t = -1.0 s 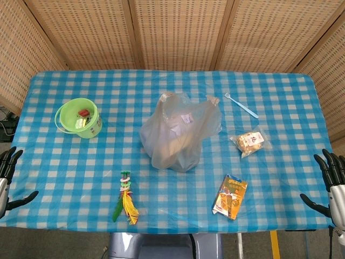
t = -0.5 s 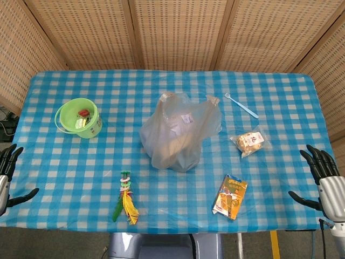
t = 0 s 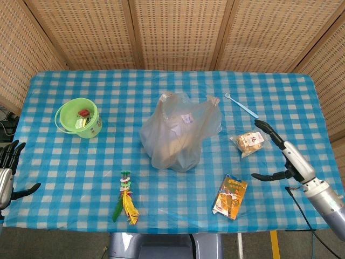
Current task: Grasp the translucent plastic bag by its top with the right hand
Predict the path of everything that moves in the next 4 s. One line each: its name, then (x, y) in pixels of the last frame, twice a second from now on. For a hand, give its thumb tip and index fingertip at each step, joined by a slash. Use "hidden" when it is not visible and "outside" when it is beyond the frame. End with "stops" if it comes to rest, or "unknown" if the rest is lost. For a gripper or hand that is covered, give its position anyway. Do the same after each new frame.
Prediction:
translucent plastic bag: (178, 131) (178, 131) (176, 131) (174, 132) (171, 133) (170, 132) (168, 130) (169, 129) (172, 132)
left robot hand: (40, 184)/(25, 143) (40, 180)/(25, 140) (38, 178)/(23, 138) (39, 177)/(22, 137) stops
right robot hand: (252, 175)/(255, 121) (223, 162)/(217, 112) (202, 148)/(197, 102) (186, 143)/(177, 103) (166, 138)/(157, 101) (151, 133)/(144, 98) (141, 121)/(135, 88) (143, 117)/(147, 104) (147, 114)/(157, 110)

